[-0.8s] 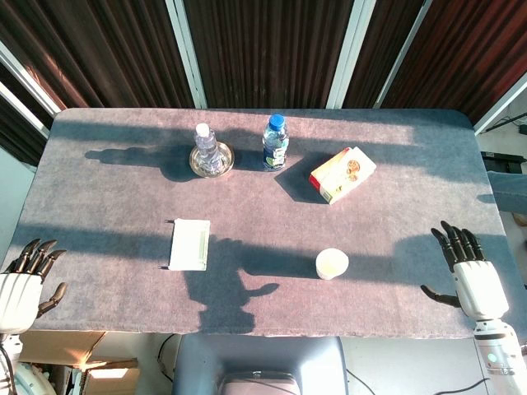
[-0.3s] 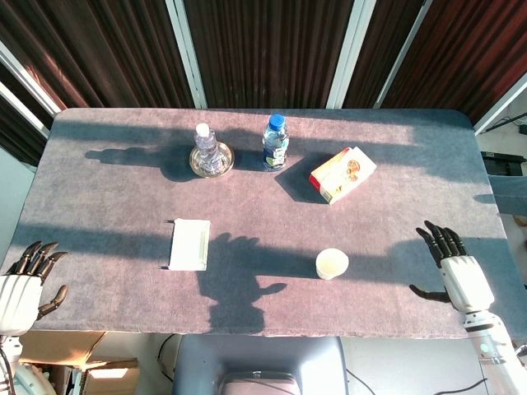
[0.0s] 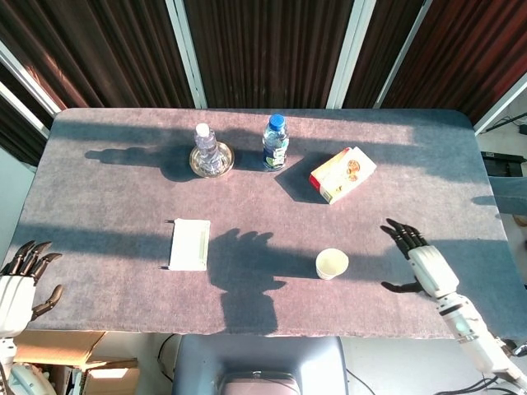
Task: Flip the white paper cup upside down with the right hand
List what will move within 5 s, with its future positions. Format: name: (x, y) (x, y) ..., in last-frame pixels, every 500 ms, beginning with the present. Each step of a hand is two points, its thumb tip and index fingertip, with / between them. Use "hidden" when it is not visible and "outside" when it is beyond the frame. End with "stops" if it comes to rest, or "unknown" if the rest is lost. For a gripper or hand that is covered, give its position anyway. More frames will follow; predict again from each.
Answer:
white paper cup: (332, 264) (332, 264) (332, 265) (338, 261) (355, 253) (360, 254) (348, 246) (344, 235) (343, 233) (344, 228) (349, 225)
right robot hand: (382, 284)/(380, 226) (346, 286)/(338, 240) (333, 282)/(326, 247) (333, 275)/(330, 246) (357, 266)/(347, 234) (364, 266)/(348, 235) (357, 266)/(336, 224) (362, 254)/(346, 216) (360, 245)/(348, 215) (360, 238)/(348, 210) (369, 227)/(367, 207)

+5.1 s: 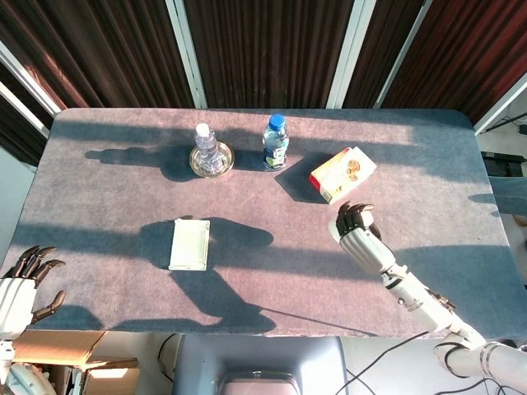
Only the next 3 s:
white paper cup: (351, 225) (346, 235) (345, 235) (344, 240) (342, 249) stops
right robot hand: (371, 225)/(372, 207) (361, 235)/(338, 219) (360, 235)/(337, 218) (359, 237)/(337, 219) (361, 239)/(340, 220) (365, 251)/(336, 214) (377, 260)/(355, 211)

